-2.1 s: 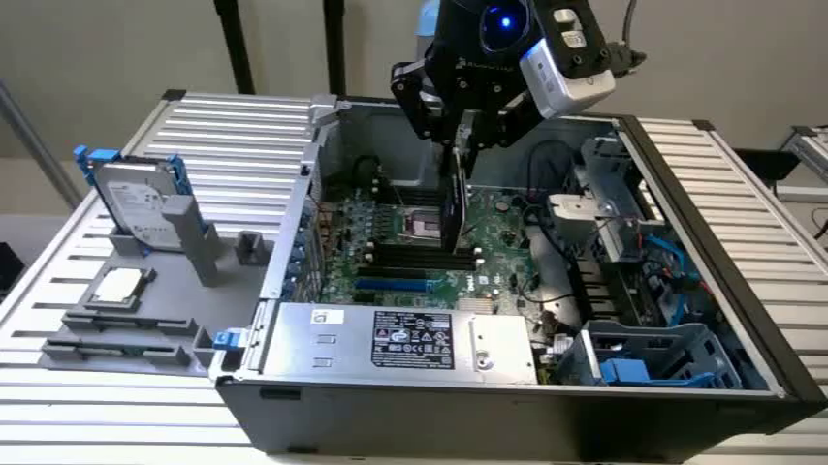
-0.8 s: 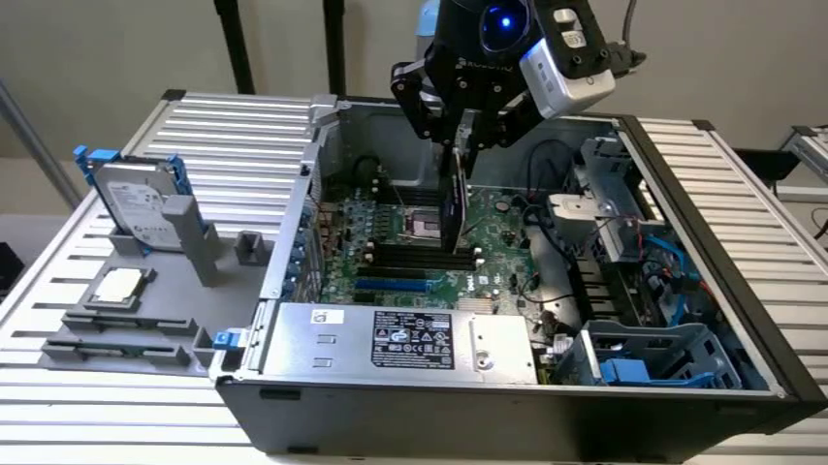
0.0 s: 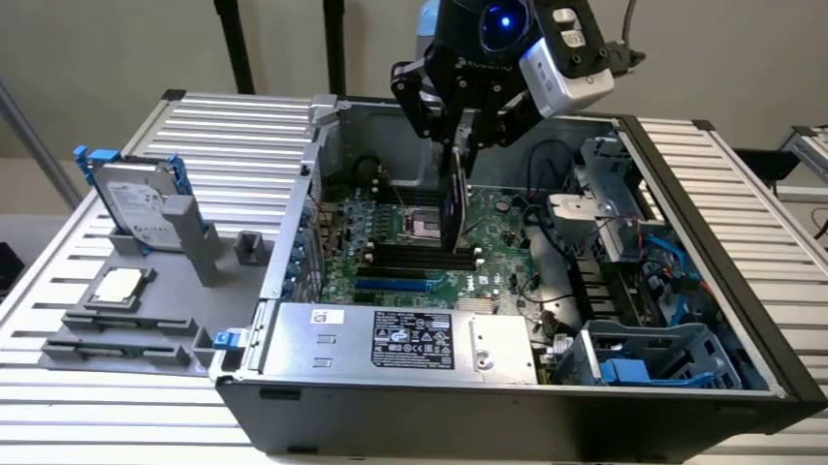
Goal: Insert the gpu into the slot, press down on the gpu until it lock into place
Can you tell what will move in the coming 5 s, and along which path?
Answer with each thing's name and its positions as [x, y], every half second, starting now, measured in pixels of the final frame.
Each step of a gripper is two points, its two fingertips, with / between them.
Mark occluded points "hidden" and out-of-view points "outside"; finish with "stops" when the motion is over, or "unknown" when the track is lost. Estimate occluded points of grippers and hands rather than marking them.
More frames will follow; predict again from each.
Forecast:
gripper: [461, 169]/[443, 167] [459, 168]/[442, 167] [457, 170]/[441, 170] [456, 172]/[440, 173] [454, 173]/[439, 175] [453, 174]/[438, 177] [452, 175]/[438, 179] [451, 176]/[437, 181] [449, 178]/[437, 184] stops

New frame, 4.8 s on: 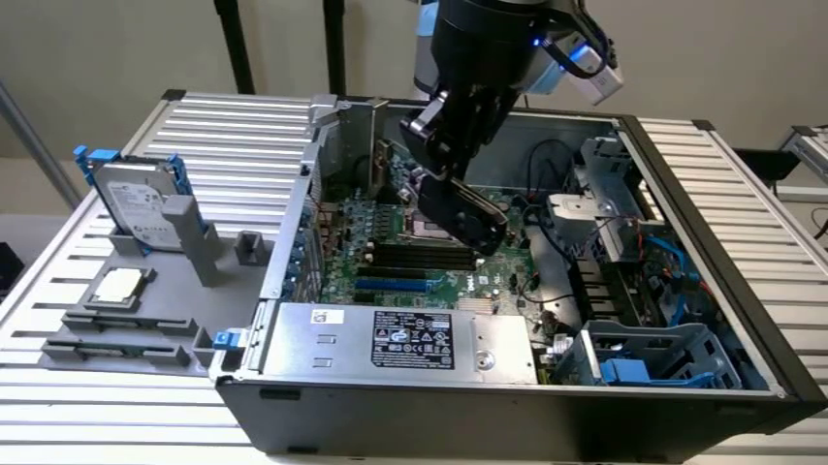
graphics card with black cooler: [437, 198] [437, 198] [435, 200] [434, 201] [433, 202] [433, 202] [432, 203] [432, 203] [431, 205] [420, 211] [410, 217]
gripper: [447, 182]/[437, 189] [446, 184]/[437, 192] [445, 187]/[437, 195] [444, 189]/[438, 199] [443, 192]/[438, 202] [442, 193]/[439, 203] [441, 190]/[439, 201] [440, 187]/[438, 198] [439, 189]/[438, 201] [430, 195]/[429, 206] [419, 201]/[418, 213]

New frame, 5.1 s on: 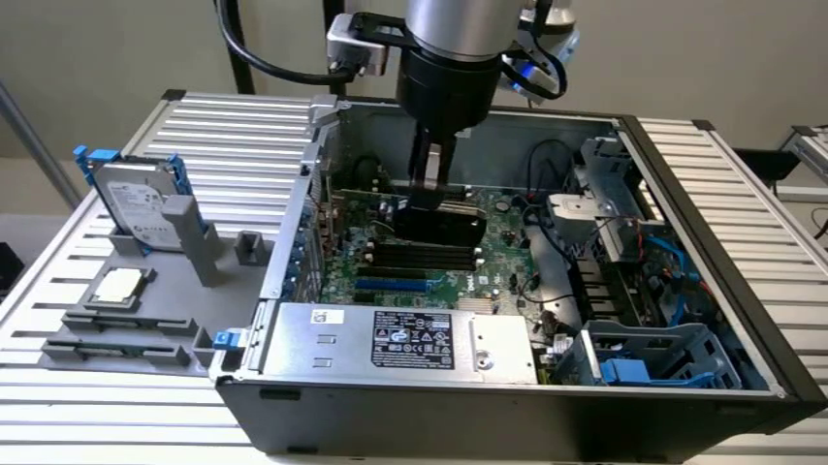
graphics card with black cooler: [408, 218] [402, 226] [399, 232] [397, 238] [395, 243] [393, 247] [392, 249] [391, 251] stops
gripper: [417, 202]/[416, 214] [410, 209]/[409, 220] [406, 215]/[406, 226] [403, 221]/[403, 232] [401, 226]/[401, 238] [399, 232]/[399, 243] [399, 234]/[399, 245] [399, 234]/[399, 246] [398, 237]/[397, 249] stops

